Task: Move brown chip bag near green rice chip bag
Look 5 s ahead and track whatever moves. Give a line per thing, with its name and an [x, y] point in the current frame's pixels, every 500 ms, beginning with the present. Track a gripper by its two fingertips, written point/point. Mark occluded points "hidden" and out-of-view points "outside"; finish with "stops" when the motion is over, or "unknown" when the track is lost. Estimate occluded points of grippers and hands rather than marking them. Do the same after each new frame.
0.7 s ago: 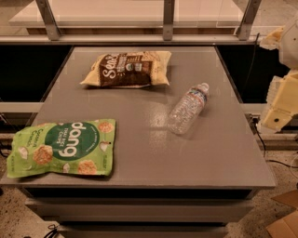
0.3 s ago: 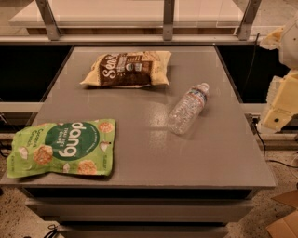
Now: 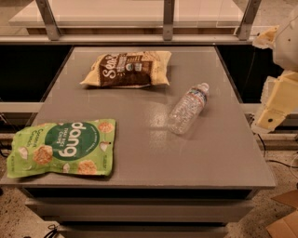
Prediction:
robot gripper: [258, 130]/[264, 102] [227, 116]/[230, 92] [196, 102]/[196, 79] [173, 92]/[171, 69] [164, 89]/[163, 66] [152, 84]/[151, 63] [140, 79]/[139, 59] [136, 80]/[134, 60] [133, 82]/[132, 62] [132, 86]/[132, 66] [132, 89]/[132, 69]

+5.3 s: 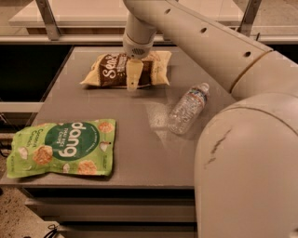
brown chip bag: [129, 70] [128, 69] [128, 65] [125, 61] [120, 60] [115, 59] [114, 64] [105, 73] [96, 82] [88, 88] [81, 91]
robot gripper: [132, 90]/[132, 69] [131, 88]/[132, 72] [130, 76]/[131, 68] [129, 67]/[129, 62] [125, 65]/[125, 60] [121, 63]/[121, 57] [120, 67]/[120, 61] [112, 77]/[113, 70] [105, 86]/[105, 79] [97, 91]/[98, 84] [91, 93]/[92, 87]

